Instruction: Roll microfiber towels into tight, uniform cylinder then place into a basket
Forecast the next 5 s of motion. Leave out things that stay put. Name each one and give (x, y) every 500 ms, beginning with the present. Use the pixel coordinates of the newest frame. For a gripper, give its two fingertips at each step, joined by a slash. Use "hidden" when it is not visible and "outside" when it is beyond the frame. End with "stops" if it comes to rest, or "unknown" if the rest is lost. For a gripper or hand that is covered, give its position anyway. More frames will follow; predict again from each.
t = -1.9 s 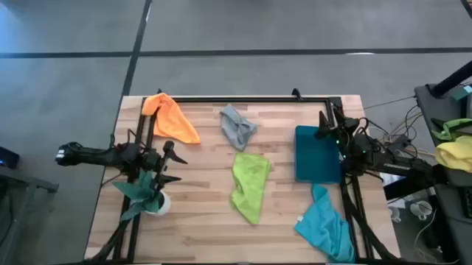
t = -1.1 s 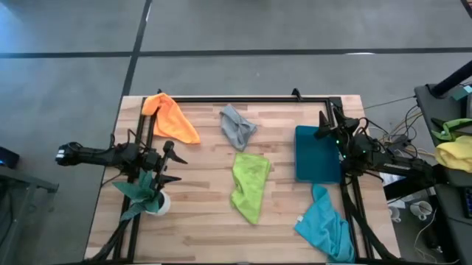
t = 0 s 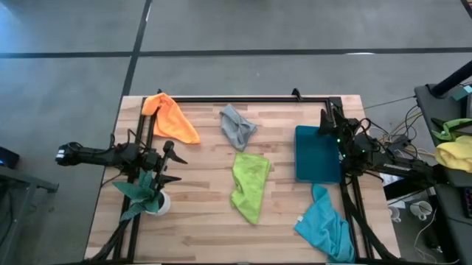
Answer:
robot's right gripper: (321, 109)/(332, 108) (319, 111)/(318, 111) (290, 135)/(292, 129) (250, 143)/(261, 135) (240, 132)/(253, 127) (233, 130)/(245, 126) (231, 129)/(243, 125) (228, 128)/(241, 124) (227, 129)/(239, 124) stops

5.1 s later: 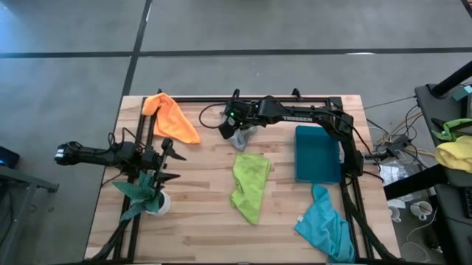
robot's left gripper: (189, 162)/(185, 177) (189, 162)/(185, 177) (189, 162)/(185, 177) (189, 162)/(185, 177) (189, 162)/(185, 177) (188, 163)/(182, 173) (186, 156)/(180, 166) (184, 144)/(181, 155) (185, 144)/(181, 155) (186, 145)/(184, 157) (204, 152)/(203, 167)
robot's right gripper: (225, 128)/(237, 121) (226, 128)/(237, 121) (225, 127)/(237, 121) (225, 127)/(237, 121) (216, 137)/(226, 129) (223, 161)/(234, 153) (232, 204)/(236, 189) (231, 218)/(231, 202) (233, 212)/(233, 205) (236, 208)/(237, 207) (244, 201)/(244, 201)

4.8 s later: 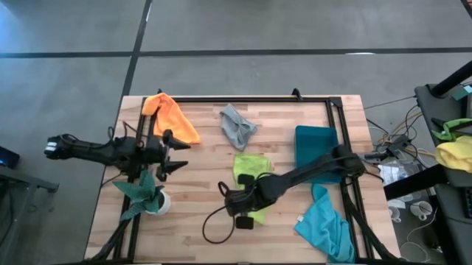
green microfiber towel: (251, 186) (253, 184) (252, 188) (251, 188) (249, 188) (241, 191) (239, 220) (237, 203) (236, 190) stops
robot's left gripper: (194, 149)/(193, 163) (224, 158)/(223, 173) (241, 166)/(236, 178) (237, 173)/(231, 183) (234, 170)/(234, 170) (219, 177)/(219, 177) (210, 214)/(210, 214) (205, 174)/(205, 174) (207, 161)/(207, 161) stops
robot's right gripper: (237, 204)/(237, 204) (253, 204)/(253, 204) (259, 213)/(259, 213) (262, 210)/(262, 210) (267, 204)/(267, 204) (271, 194)/(271, 194) (285, 212)/(285, 212) (268, 169)/(268, 169) (262, 155)/(262, 155) (263, 156)/(263, 156) (265, 161)/(265, 161)

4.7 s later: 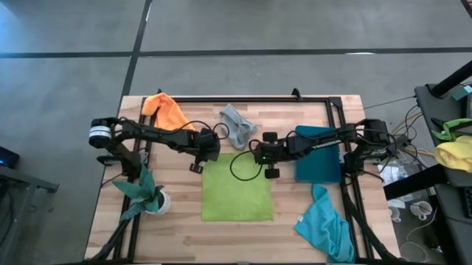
robot's left gripper: (210, 154)/(210, 154) (208, 160)/(208, 160) (208, 161)/(207, 163) (205, 160)/(203, 164) (203, 163)/(201, 167) (201, 166)/(199, 170) (200, 165)/(198, 169) (190, 164)/(188, 168) (207, 161)/(206, 165) stops
robot's right gripper: (262, 156)/(262, 156) (265, 161)/(265, 161) (264, 162)/(264, 162) (262, 165)/(262, 163) (258, 165)/(257, 159) (241, 161)/(241, 158) (243, 163)/(243, 163) (244, 163)/(244, 163) (243, 163)/(243, 163) (245, 161)/(245, 160) (256, 164)/(256, 158)

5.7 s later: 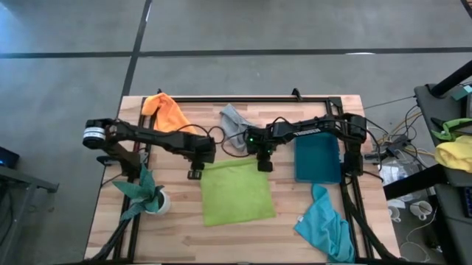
green microfiber towel: (237, 191) (237, 190) (236, 189) (233, 180) (232, 173) (232, 175) (233, 178) stops
robot's left gripper: (205, 160)/(204, 165) (201, 161)/(201, 166) (200, 164)/(200, 164) (196, 150)/(196, 150) (195, 145)/(195, 145) (197, 150)/(197, 150) (198, 159)/(198, 159) (199, 156)/(198, 161) (197, 155)/(195, 163) (197, 154)/(197, 162) (200, 153)/(201, 159)
robot's right gripper: (258, 160)/(258, 158) (258, 159)/(258, 159) (257, 159)/(257, 158) (255, 145)/(255, 144) (254, 143)/(254, 143) (256, 147)/(256, 147) (256, 151)/(256, 151) (257, 155)/(256, 150) stops

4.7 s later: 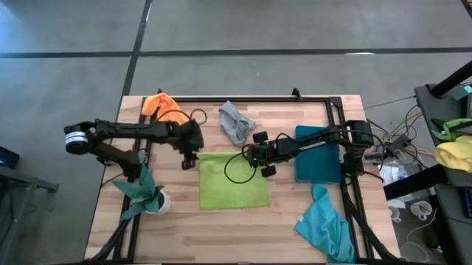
robot's left gripper: (198, 151)/(198, 158) (202, 153)/(202, 160) (201, 150)/(202, 156) (201, 153)/(202, 158) (200, 152)/(201, 157) (199, 150)/(200, 158) (200, 151)/(200, 152) (199, 144)/(199, 144) (199, 147)/(199, 147) (197, 152)/(197, 152) (197, 152)/(197, 152)

